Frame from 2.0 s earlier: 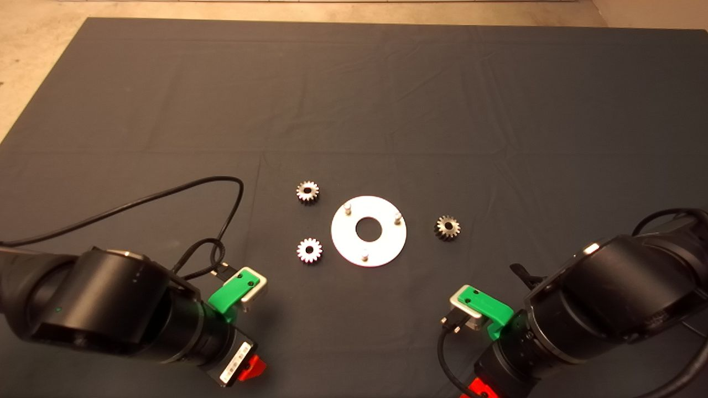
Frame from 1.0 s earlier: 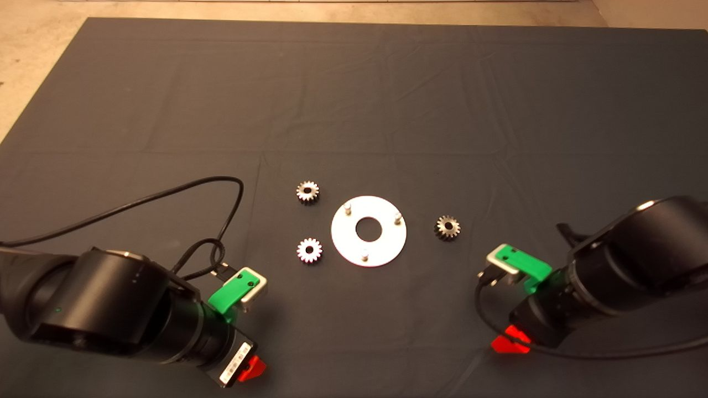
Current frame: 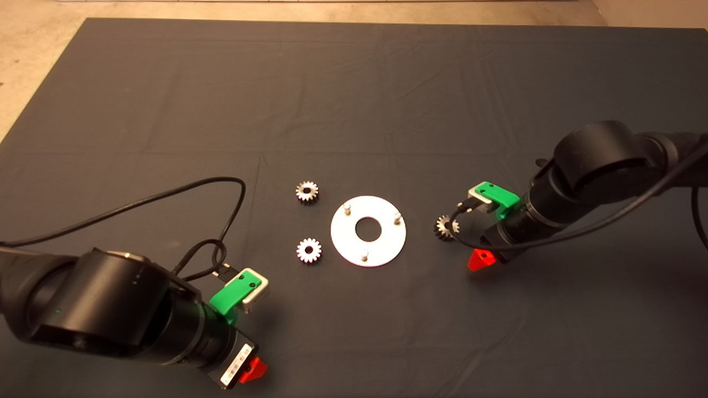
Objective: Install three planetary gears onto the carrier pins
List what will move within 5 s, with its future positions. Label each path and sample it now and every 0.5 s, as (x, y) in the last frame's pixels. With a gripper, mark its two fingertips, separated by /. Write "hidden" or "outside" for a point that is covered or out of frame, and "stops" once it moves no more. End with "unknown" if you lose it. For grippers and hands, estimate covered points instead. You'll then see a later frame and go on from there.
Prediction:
robot's left gripper: (220, 339)/(259, 368) (221, 339)/(260, 368) (221, 338)/(260, 367) (220, 338)/(259, 367) (220, 332)/(259, 362) (219, 331)/(258, 361) (218, 329)/(257, 359) (218, 329)/(257, 359) stops
robot's right gripper: (475, 269)/(512, 244) (457, 247)/(494, 223) (446, 242)/(483, 218) (443, 243)/(478, 219) (443, 243)/(476, 221) (444, 250)/(473, 230) (444, 254)/(469, 237) (443, 248)/(466, 232) (442, 243)/(462, 227) (441, 239)/(459, 224) (441, 236)/(456, 224)

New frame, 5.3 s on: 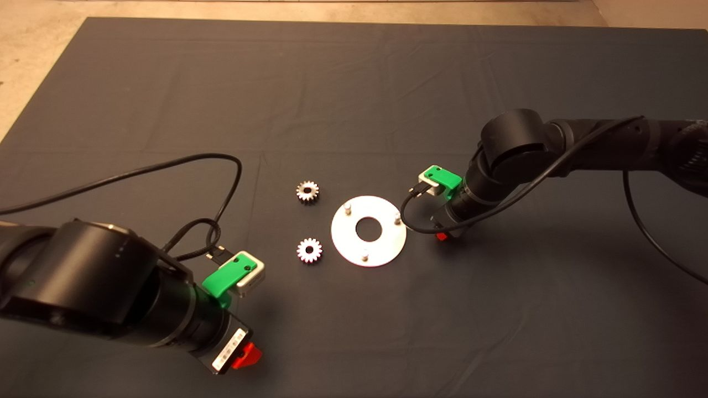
robot's right gripper: (441, 236)/(455, 225) (441, 237)/(454, 226) (430, 229)/(442, 218) (416, 209)/(428, 197) (407, 210)/(419, 198) (403, 213)/(415, 201) (401, 219)/(413, 207) (400, 229)/(412, 216) (398, 226)/(410, 214) (392, 223)/(404, 211) (391, 221)/(404, 210)

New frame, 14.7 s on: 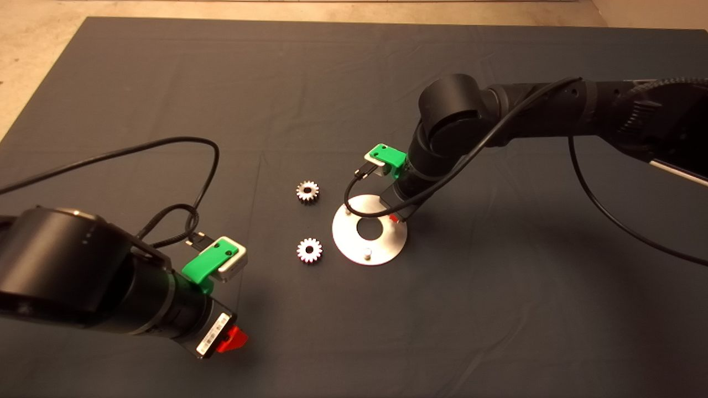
robot's left gripper: (198, 311)/(240, 338) (198, 311)/(239, 338) (198, 311)/(239, 338) (198, 311)/(239, 338) (199, 311)/(241, 338) (227, 297)/(266, 326) (250, 275)/(284, 304) (252, 253)/(282, 281) (276, 234)/(304, 263) (285, 230)/(314, 258) (286, 235)/(316, 262)
robot's right gripper: (394, 215)/(407, 204) (394, 218)/(406, 206) (391, 220)/(408, 204) (394, 223)/(411, 207) (437, 298)/(451, 275) (496, 353)/(509, 325) outside/(532, 369) outside outside outside outside

